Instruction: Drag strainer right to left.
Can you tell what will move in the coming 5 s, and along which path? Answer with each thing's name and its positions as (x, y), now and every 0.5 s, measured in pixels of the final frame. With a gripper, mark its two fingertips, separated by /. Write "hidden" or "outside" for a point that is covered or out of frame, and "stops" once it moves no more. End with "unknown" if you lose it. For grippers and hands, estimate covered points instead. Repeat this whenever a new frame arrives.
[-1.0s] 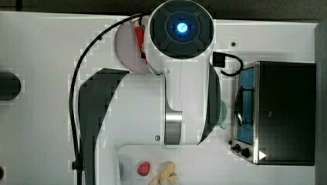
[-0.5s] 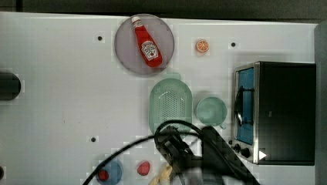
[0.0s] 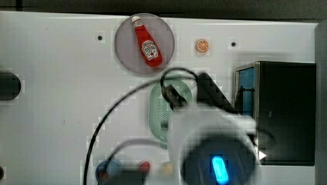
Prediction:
green oval strainer: (171, 110) (171, 110) (171, 110) (171, 110) (170, 110) (163, 109) (146, 109) (128, 108) (111, 107) (96, 106) (86, 107)
gripper: (195, 126)/(174, 97) (178, 126)/(167, 105) (171, 113)/(167, 91) (166, 118)/(164, 98) (158, 120)/(156, 100) (150, 122)/(149, 102) (132, 120)/(131, 100) (113, 121)/(112, 101) (97, 120)/(97, 100) (84, 116)/(84, 96) (73, 119)/(74, 99)

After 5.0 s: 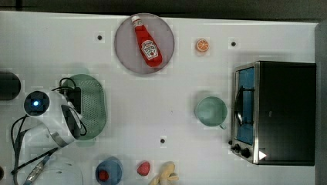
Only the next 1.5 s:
green oval strainer: (85, 107) (76, 107) (73, 107) (73, 107)
gripper: (72, 119)/(73, 98) (62, 118)/(61, 98) (62, 121)/(61, 100) (71, 123)/(66, 102)

